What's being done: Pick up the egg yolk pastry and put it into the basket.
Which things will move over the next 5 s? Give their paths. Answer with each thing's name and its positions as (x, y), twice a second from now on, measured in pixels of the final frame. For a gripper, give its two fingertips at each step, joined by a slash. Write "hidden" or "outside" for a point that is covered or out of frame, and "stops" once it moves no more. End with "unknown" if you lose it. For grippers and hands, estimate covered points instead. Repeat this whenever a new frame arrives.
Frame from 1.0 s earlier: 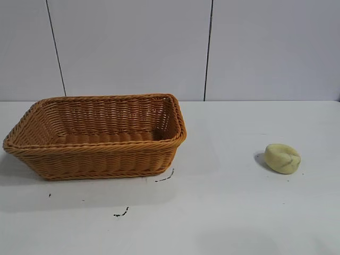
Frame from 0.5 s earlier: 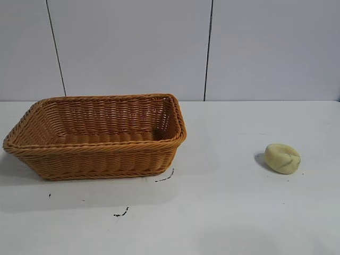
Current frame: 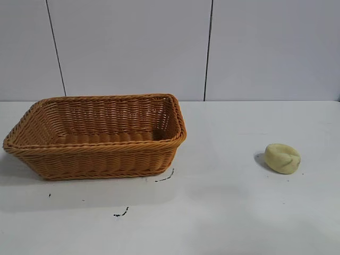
pale yellow egg yolk pastry: (282, 158) (282, 158) (282, 158) (282, 158) (282, 158) (283, 155) (283, 102) (245, 59) (128, 76) (113, 126) (108, 141)
robot's right gripper: outside outside (296, 102)/(331, 104) (268, 132)/(299, 133) (263, 151)/(291, 151) (275, 150)/(279, 150) (284, 82)/(287, 82) (232, 47)/(235, 47) (119, 76)/(122, 75) (101, 131)/(109, 129) (91, 90)/(120, 84)

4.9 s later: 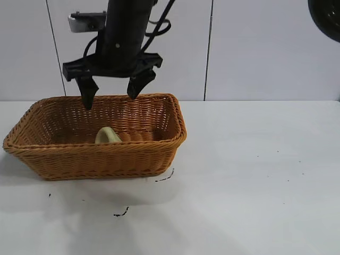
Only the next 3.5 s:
robot's right gripper: (88, 99)/(116, 93) (155, 59)/(180, 56) (247, 50)/(270, 49) (279, 42)/(304, 43) (336, 58)/outside outside outside outside

